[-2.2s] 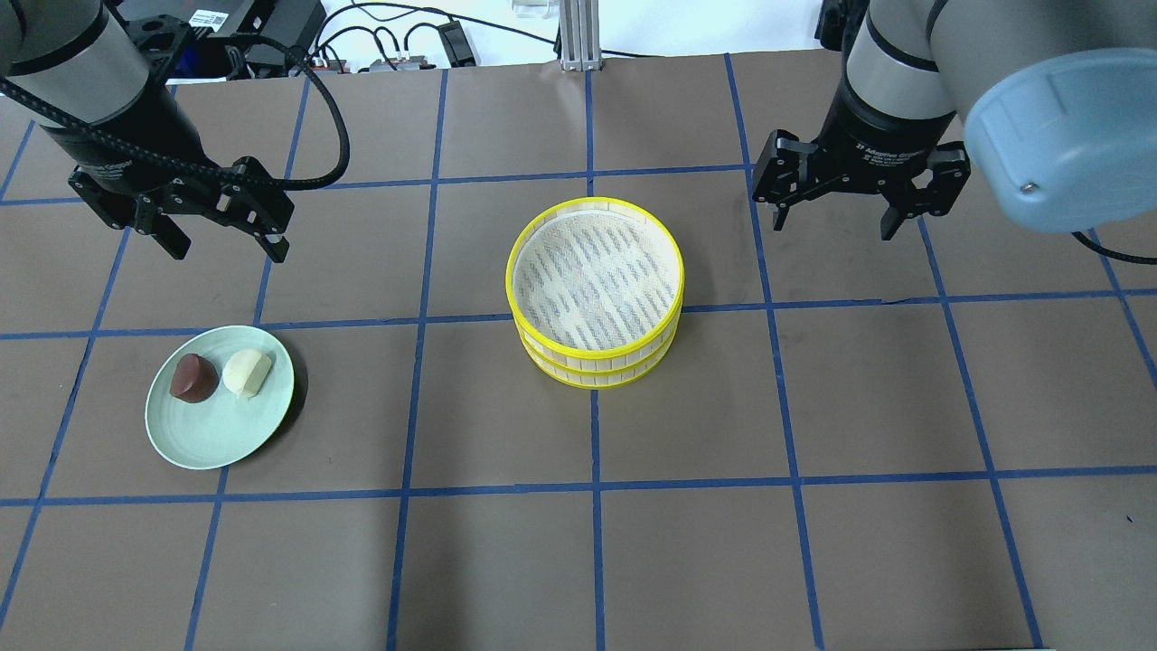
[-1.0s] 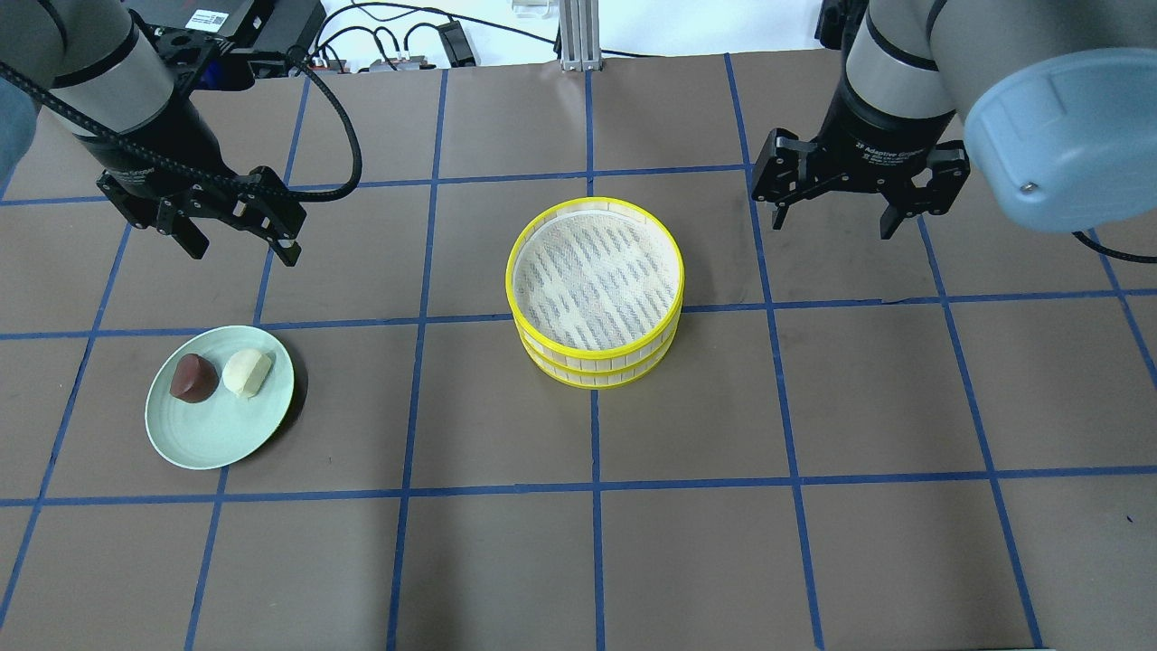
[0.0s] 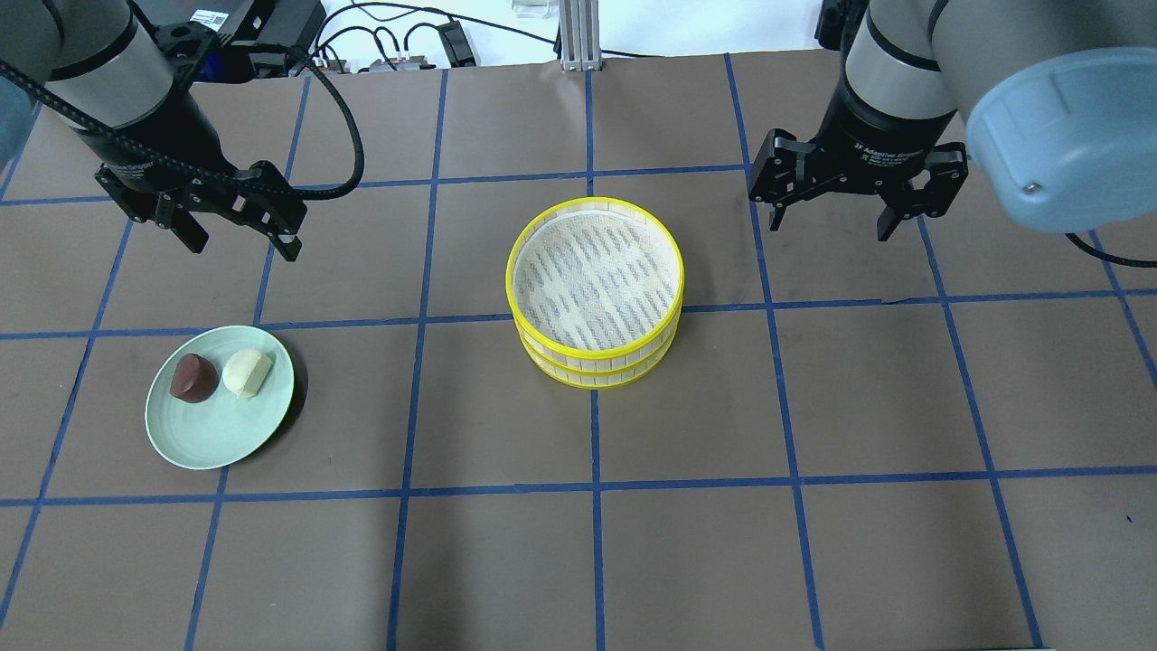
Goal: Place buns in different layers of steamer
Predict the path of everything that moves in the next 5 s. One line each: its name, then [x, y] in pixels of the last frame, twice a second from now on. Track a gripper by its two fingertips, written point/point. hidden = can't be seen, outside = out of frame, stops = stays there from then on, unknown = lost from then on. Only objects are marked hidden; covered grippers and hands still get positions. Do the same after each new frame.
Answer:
robot's left gripper: [208, 247]/[294, 254] [205, 249]/[290, 257] [212, 265]/[289, 276] [194, 287]/[266, 295] [193, 313]/[256, 321] [208, 327]/[259, 336] [216, 336]/[265, 346] [219, 342]/[267, 352] [220, 347]/[268, 358] [226, 355]/[268, 364] [242, 362]/[253, 364]
robot's right gripper: [779, 221]/[877, 231] [779, 223]/[878, 234] [779, 224]/[877, 235] [778, 224]/[876, 235] [778, 224]/[877, 235] [778, 224]/[876, 235] [777, 224]/[876, 235] [766, 217]/[859, 229] [719, 204]/[803, 219] [725, 197]/[809, 213] [751, 210]/[841, 226]

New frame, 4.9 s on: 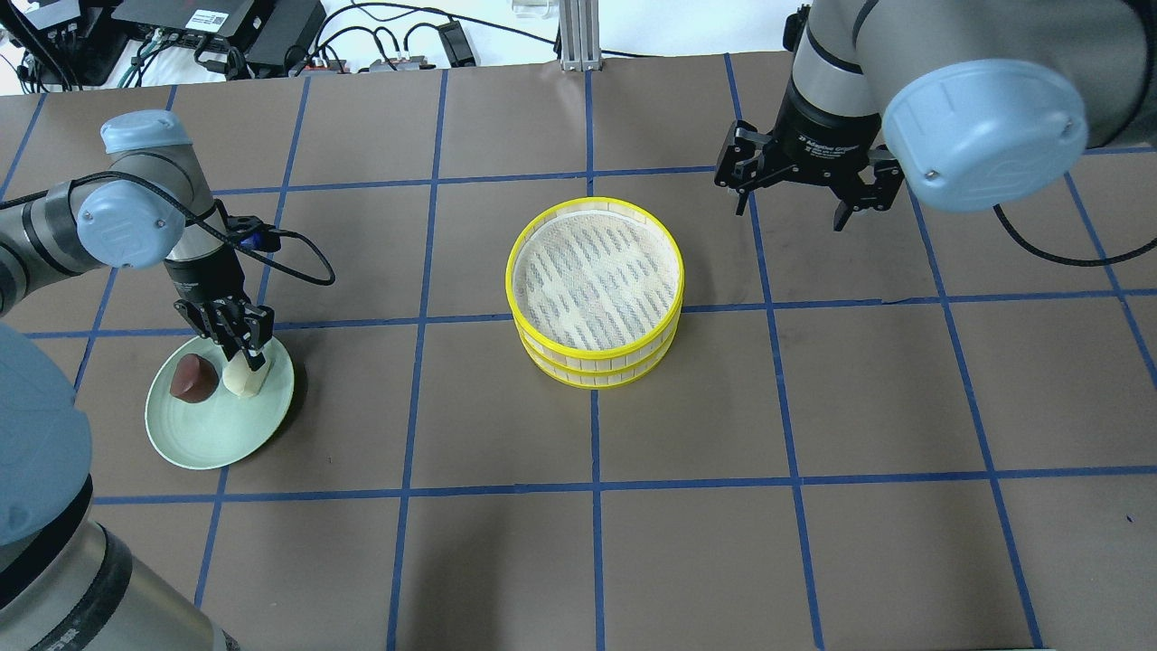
white bun: [246, 373] [237, 360] [244, 329] [262, 316] [282, 307] [292, 304] [324, 304] [362, 304] [374, 302] [398, 303] [450, 299]
yellow-rimmed steamer layer: [595, 284] [595, 284] [595, 284] [595, 284] [595, 284] [595, 284] [595, 284] [595, 284] [591, 269] [593, 251] [653, 248]
yellow-rimmed steamer layer: [595, 307] [595, 307] [595, 307] [595, 307] [595, 307] [595, 307] [595, 307] [595, 307] [589, 290] [584, 275] [584, 275]
robot's left gripper: [240, 363]/[258, 367] [237, 349]/[244, 351] [244, 317]/[248, 318] [269, 298]/[274, 299] [284, 296]/[289, 297] [296, 292]/[300, 293] [326, 292]/[331, 293] [364, 290]/[369, 291] [373, 288]/[379, 289] [393, 289]/[399, 290] [452, 294]/[458, 295]
robot's right gripper: [747, 207]/[836, 222] [752, 211]/[843, 228] [752, 209]/[843, 226] [749, 210]/[839, 227] [737, 207]/[823, 227] [687, 228]/[761, 246] [659, 256]/[724, 271] [662, 266]/[715, 279] [675, 276]/[682, 278] [678, 262]/[685, 263] [735, 254]/[743, 255]

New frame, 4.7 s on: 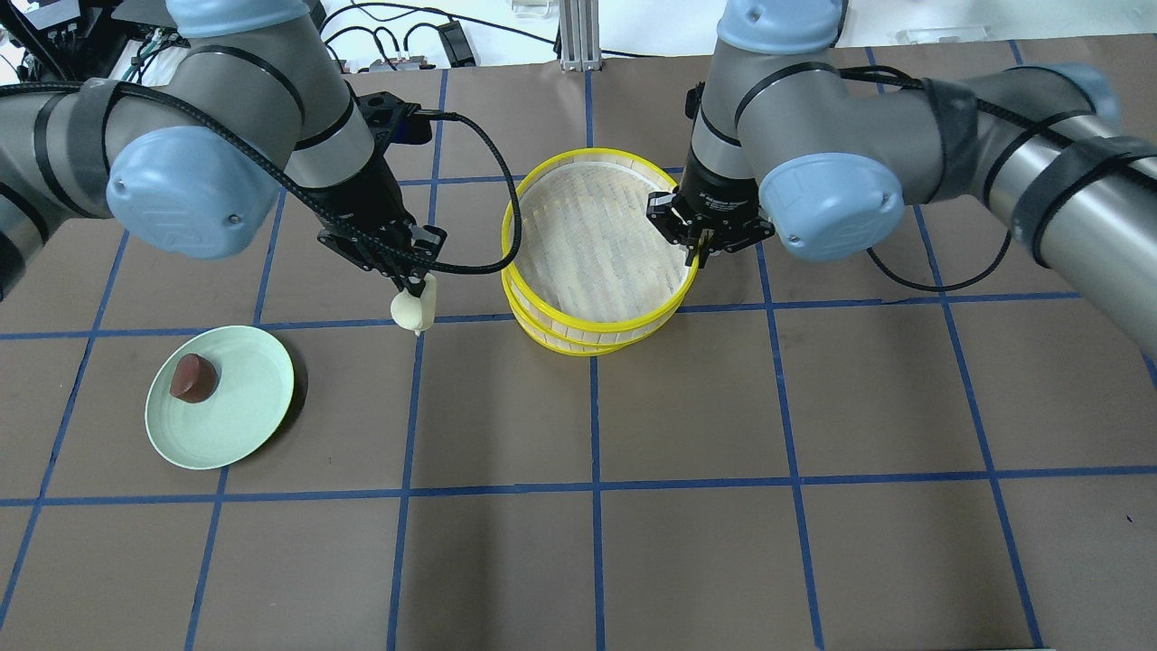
white bun: [414, 304] [481, 295] [537, 265] [570, 258] [586, 259] [590, 257] [567, 252] [550, 250] [551, 250] [551, 250] hidden
yellow-rimmed steamer layer: [598, 246] [699, 249] [797, 266] [832, 281] [837, 293] [838, 298] [836, 296] [831, 276] [782, 241] [684, 216] [613, 214]
robot's left gripper: [415, 291]/[420, 292] [481, 285]/[487, 286] [532, 255]/[537, 255] [573, 242]/[577, 241] [575, 248]/[585, 247] [549, 242]/[603, 235] [547, 240]/[603, 234] [521, 234]/[584, 231] [440, 229]/[507, 235] [319, 239]/[387, 249] [221, 259]/[287, 264]
robot's right gripper: [694, 258]/[701, 259] [792, 250]/[800, 251] [917, 260]/[926, 261] [953, 271]/[962, 271] [958, 290]/[968, 290] [958, 290]/[968, 290] [956, 288]/[966, 288] [953, 277]/[963, 277] [907, 238]/[916, 239] [778, 216]/[786, 216] [709, 211]/[716, 211]

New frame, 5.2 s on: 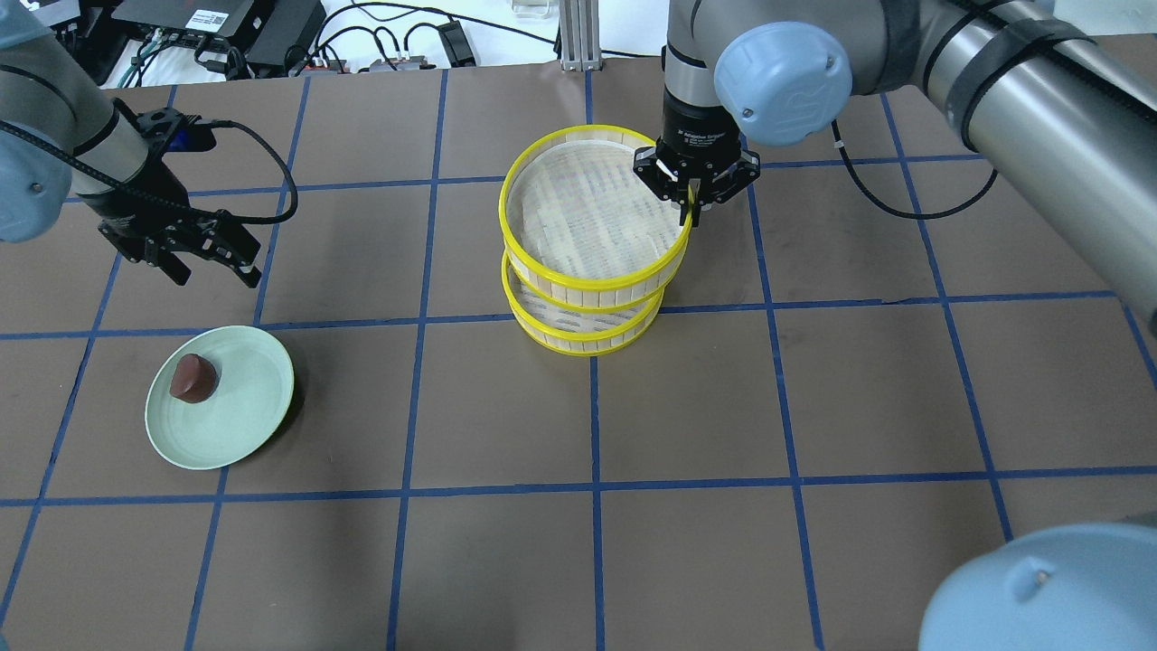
brown bun: [193, 378] [193, 378] [194, 378] [194, 379] [195, 379] [196, 380] [198, 381] [199, 381] [198, 373] [229, 340] [301, 298]
yellow-rimmed steamer layer: [595, 217] [585, 239] [584, 249] stops
robot's left gripper: [192, 278]/[257, 281] [165, 330]/[228, 331] [169, 352]/[227, 353] [172, 356]/[228, 359] [173, 363]/[226, 366] [180, 368]/[223, 370] [173, 368]/[217, 372] [192, 374]/[206, 375] [195, 367]/[201, 368] [227, 335]/[231, 335] [296, 292]/[301, 292]
robot's right gripper: [689, 218]/[697, 218] [673, 237]/[680, 237] [671, 246]/[678, 246] [668, 243]/[675, 243] [666, 243]/[673, 243] [668, 244]/[674, 244] [668, 245]/[674, 245] [666, 245]/[675, 245] [651, 237]/[686, 239] [645, 196]/[719, 202] [732, 173]/[822, 186]

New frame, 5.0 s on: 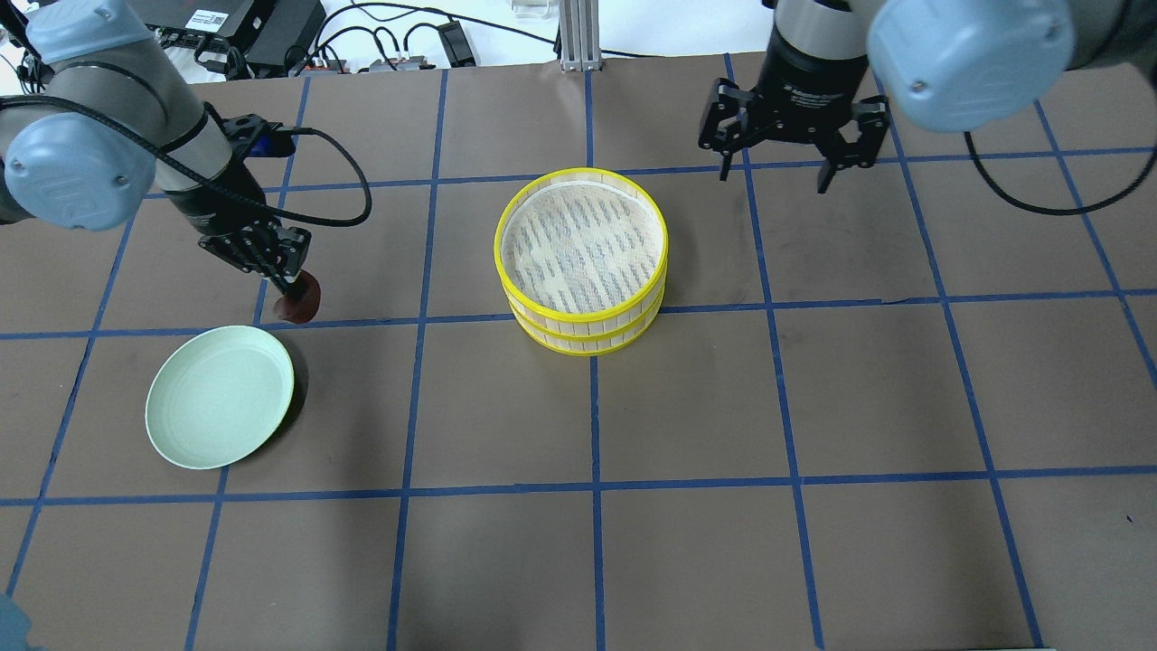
brown bun: [296, 298] [396, 280] [476, 248] [543, 233] [571, 231] [549, 229] [526, 226] stops
robot's left gripper: [292, 293]/[297, 293] [394, 273]/[399, 273] [471, 240]/[476, 239] [543, 224]/[548, 223] [575, 222]/[580, 221] [557, 230]/[605, 215] [554, 227]/[616, 208] [491, 224]/[564, 220] [396, 223]/[472, 230] [272, 230]/[349, 238] [208, 259]/[294, 260]
robot's right gripper: [727, 172]/[816, 184] [792, 235]/[893, 248] [794, 244]/[895, 257] [794, 244]/[895, 256] [792, 247]/[893, 250] stops

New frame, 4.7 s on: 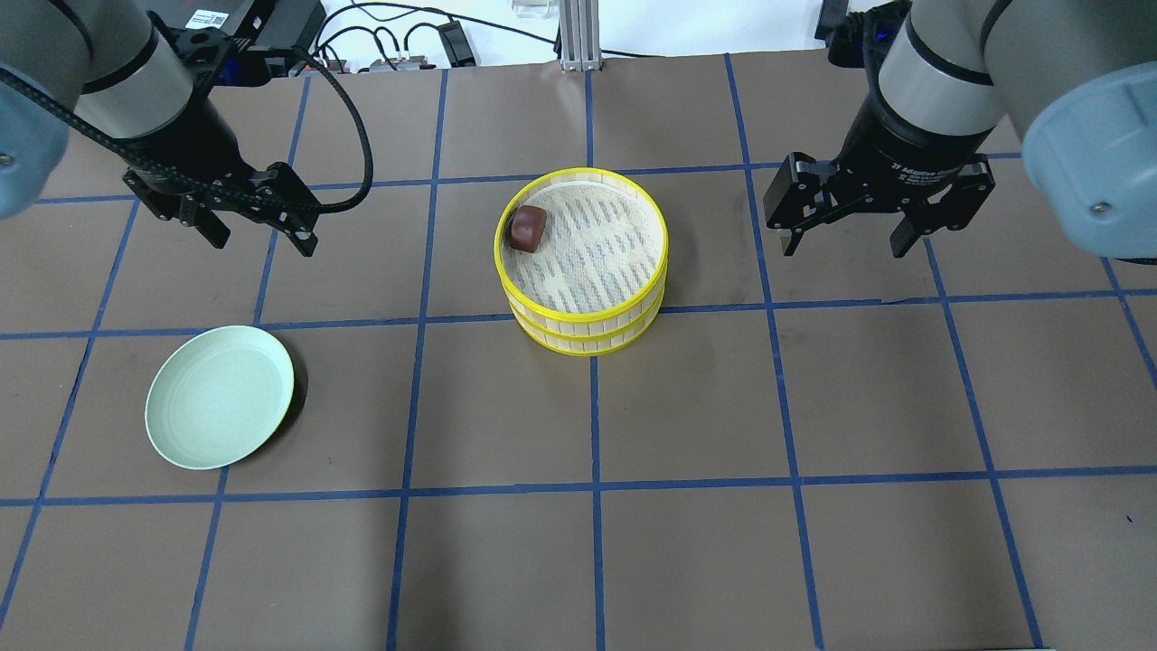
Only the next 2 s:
robot's left gripper: [229, 243]/[310, 250] [208, 268]/[296, 265] [212, 272]/[299, 267] stops

